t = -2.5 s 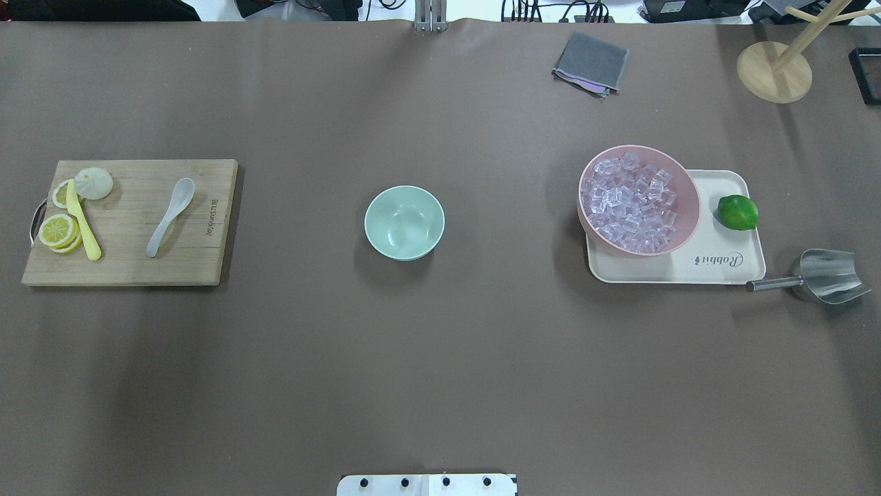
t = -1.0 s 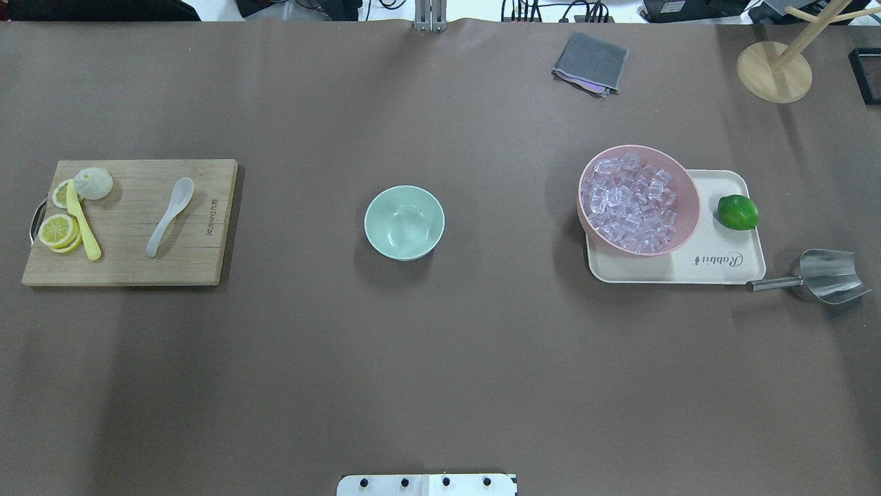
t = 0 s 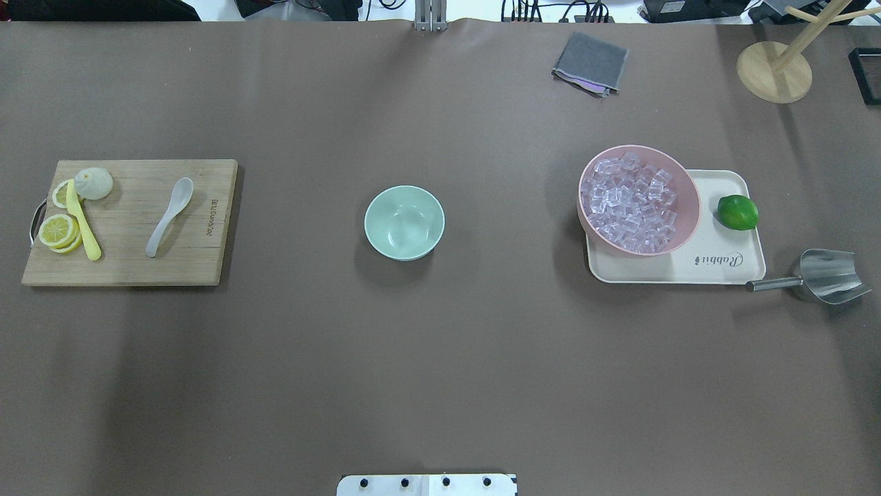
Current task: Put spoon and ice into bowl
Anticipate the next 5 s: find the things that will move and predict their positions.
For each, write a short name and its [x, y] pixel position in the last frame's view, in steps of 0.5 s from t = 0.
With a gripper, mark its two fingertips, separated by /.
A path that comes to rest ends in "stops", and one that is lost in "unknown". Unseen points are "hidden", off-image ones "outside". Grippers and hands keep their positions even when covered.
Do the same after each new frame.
white spoon: [172, 215] [172, 215] [172, 215] [172, 215] [168, 216] [169, 216] [230, 203] [332, 207] [363, 224] [395, 240] [402, 244]
robot's left gripper: outside [2, 183]/[41, 190] [131, 181]/[164, 191] [161, 202]/[186, 211] [157, 212]/[177, 220] [162, 221]/[169, 223] [222, 204]/[229, 205] [353, 218]/[360, 219] [398, 224]/[410, 225] [354, 208]/[402, 207] [288, 205]/[337, 206]
robot's right gripper: outside outside [843, 190]/outside [756, 181]/[796, 169] [720, 182]/[763, 173] [704, 188]/[747, 178] [672, 187]/[717, 177] [649, 195]/[694, 183] [630, 202]/[674, 190] [616, 204]/[657, 194] [600, 200]/[630, 193]

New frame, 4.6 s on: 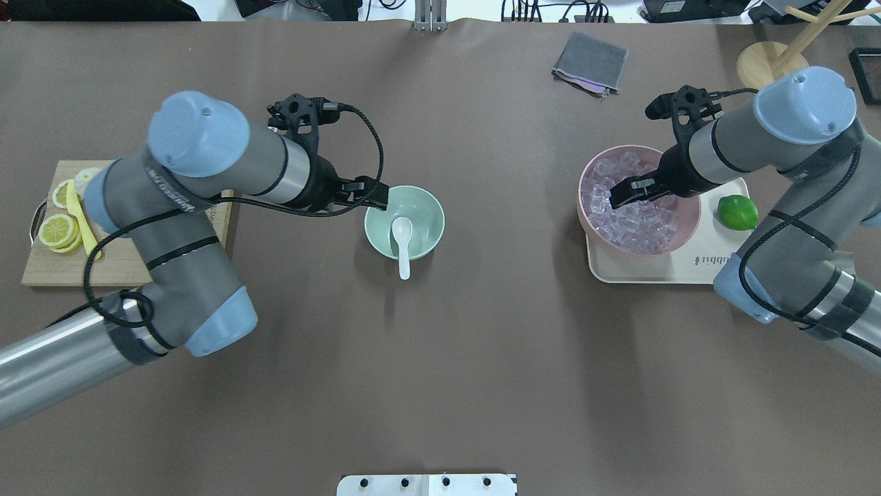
clear ice cube: [615, 197] [615, 197] [615, 197] [614, 200] [616, 202] [616, 193] [542, 200] [472, 209] [437, 213] [403, 216] [405, 216]
robot's left gripper: [334, 205]/[383, 204] [285, 206]/[334, 206] [281, 206]/[329, 206] [279, 202]/[328, 202] [278, 202]/[327, 201] [276, 196]/[325, 195] [213, 176]/[261, 176] [153, 170]/[199, 175] [148, 170]/[194, 175] [145, 173]/[191, 178] [63, 175]/[110, 187]
robot's right gripper: [613, 203]/[649, 195] [599, 200]/[629, 194] [603, 203]/[624, 192] [609, 204]/[624, 190] [615, 202]/[623, 194] [614, 197]/[622, 188] [575, 179]/[585, 172] [449, 227]/[462, 223] [417, 234]/[432, 230] [410, 227]/[456, 217] [570, 199]/[619, 189]

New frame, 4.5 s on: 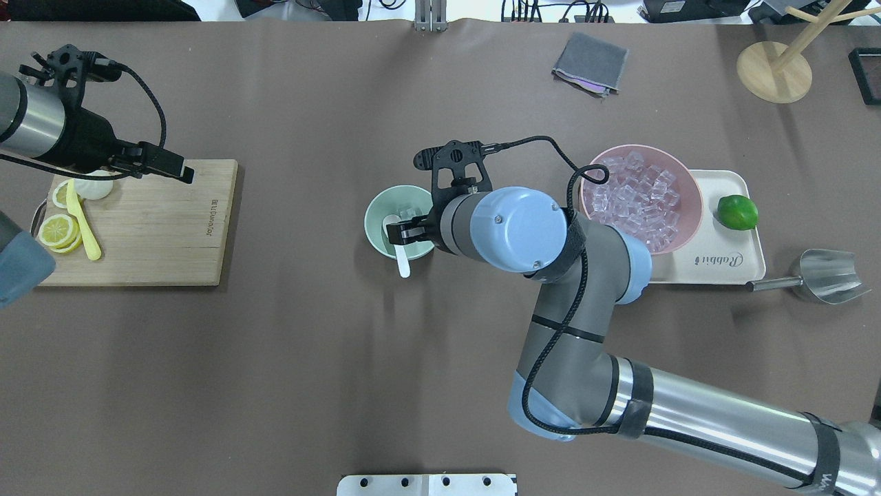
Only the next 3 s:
robot's left gripper: [146, 172]/[192, 177] [71, 175]/[118, 187] outside outside outside outside outside
robot's right gripper: [409, 228]/[453, 218] [557, 200]/[606, 191] [842, 199]/outside outside outside outside outside

